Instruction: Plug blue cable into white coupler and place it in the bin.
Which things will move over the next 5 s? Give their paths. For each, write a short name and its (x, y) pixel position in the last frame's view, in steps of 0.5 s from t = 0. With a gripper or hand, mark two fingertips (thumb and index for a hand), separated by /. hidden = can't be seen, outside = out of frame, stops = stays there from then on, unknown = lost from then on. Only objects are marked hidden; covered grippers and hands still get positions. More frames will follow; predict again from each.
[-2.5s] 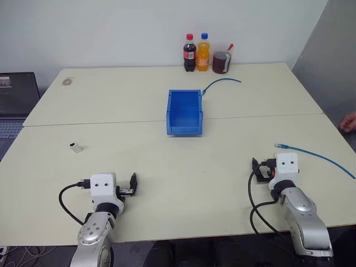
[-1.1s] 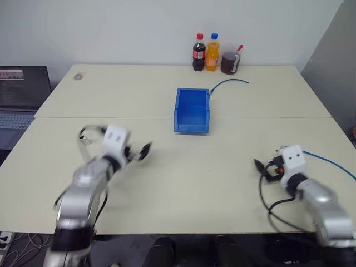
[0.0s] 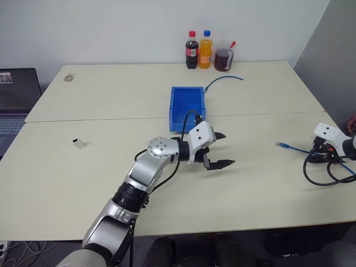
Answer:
blue ethernet cable: (316, 154) (314, 152) (317, 154) (313, 154) (309, 154) (292, 157) (214, 161) (195, 167) (199, 169) stops
white coupler: (78, 144) (77, 145) (79, 144) (80, 144) (81, 144) (70, 149) (78, 144) (67, 149) (76, 145) stops
left gripper: (226, 136)/(235, 161) (223, 140)/(232, 165) (221, 136)/(231, 160) (220, 137)/(230, 161) (218, 138)/(229, 162) (207, 139)/(219, 163) (111, 185)/(137, 192) (121, 197)/(145, 212) (128, 186)/(147, 204) (160, 157)/(162, 181) (167, 161)/(167, 185)
right gripper: (306, 160)/(314, 142) (302, 154)/(309, 140) (297, 144)/(306, 131) (290, 149)/(295, 140) (285, 151)/(287, 147) (266, 149)/(268, 146) (186, 165)/(187, 162) (169, 177)/(170, 174) (187, 177)/(186, 160) (213, 185)/(220, 165) (222, 175)/(236, 161)
human hand: (348, 126)/(351, 133) (345, 125)/(349, 131) outside outside (348, 123)/(352, 127) (339, 115)/(343, 121) (343, 125)/(346, 133) (341, 125)/(339, 130) outside outside outside

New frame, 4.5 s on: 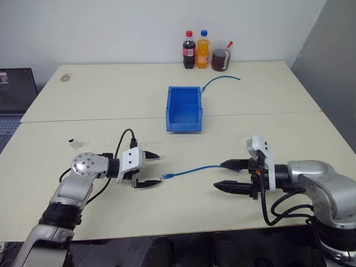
blue ethernet cable: (200, 169) (200, 169) (203, 160) (208, 149) (213, 138) (243, 111) (250, 95) (250, 96) (249, 96) (242, 90) (231, 85)
left gripper: (160, 157)/(162, 181) (167, 161)/(167, 185) (170, 162)/(170, 179) (174, 160)/(175, 169) (179, 157)/(179, 160) (198, 144)/(200, 146) (205, 137)/(206, 141) (207, 135)/(209, 138) (198, 161)/(199, 165) (141, 165)/(160, 178) (71, 157)/(102, 156)
right gripper: (213, 185)/(220, 165) (222, 175)/(236, 161) (222, 177)/(232, 165) (220, 179)/(226, 169) (218, 181)/(220, 174) (202, 140)/(209, 132) (196, 130)/(200, 123) (202, 129)/(204, 125) (204, 129)/(205, 125) (200, 127)/(201, 124) (193, 123)/(194, 120)

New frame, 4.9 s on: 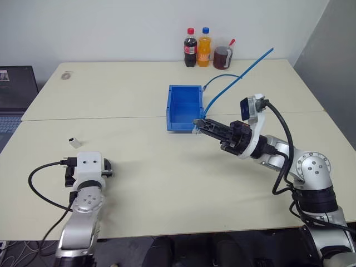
blue ethernet cable: (230, 86) (231, 85) (233, 84) (234, 84) (232, 85) (225, 88) (214, 111) (204, 128) (201, 132) (200, 135) (196, 136)
white coupler: (75, 142) hidden hidden hidden hidden (187, 168) (188, 167) (185, 167) (183, 167) (182, 167) (180, 168)
left gripper: (73, 157)/(106, 159) (60, 154)/(90, 146) (72, 149)/(100, 137) (71, 147)/(86, 141) (100, 151)/(108, 150) (173, 163)/(175, 170) (188, 164)/(189, 172) (186, 164)/(187, 172) (184, 165)/(185, 172) stops
right gripper: (193, 123)/(194, 120) (195, 123)/(196, 120) (195, 123)/(196, 120) (196, 122)/(197, 119) (196, 127)/(197, 123) (194, 140)/(197, 136) (189, 152)/(193, 148) (182, 157)/(186, 153) (180, 157)/(184, 153) (179, 160)/(183, 156) (176, 160)/(180, 156)

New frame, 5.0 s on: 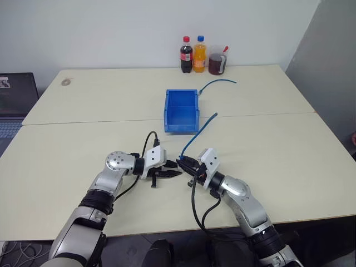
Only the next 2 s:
blue ethernet cable: (196, 136) (190, 140) (185, 143) (212, 95) (202, 79)
white coupler: (180, 168) (178, 169) hidden (191, 133) (180, 120)
left gripper: (181, 165)/(182, 173) (179, 166)/(181, 174) (177, 166)/(179, 175) (156, 150)/(165, 167) (146, 140)/(165, 154)
right gripper: (176, 160)/(180, 156) (174, 163)/(178, 158) (172, 165)/(176, 160) (184, 134)/(187, 130) (180, 103)/(183, 99)

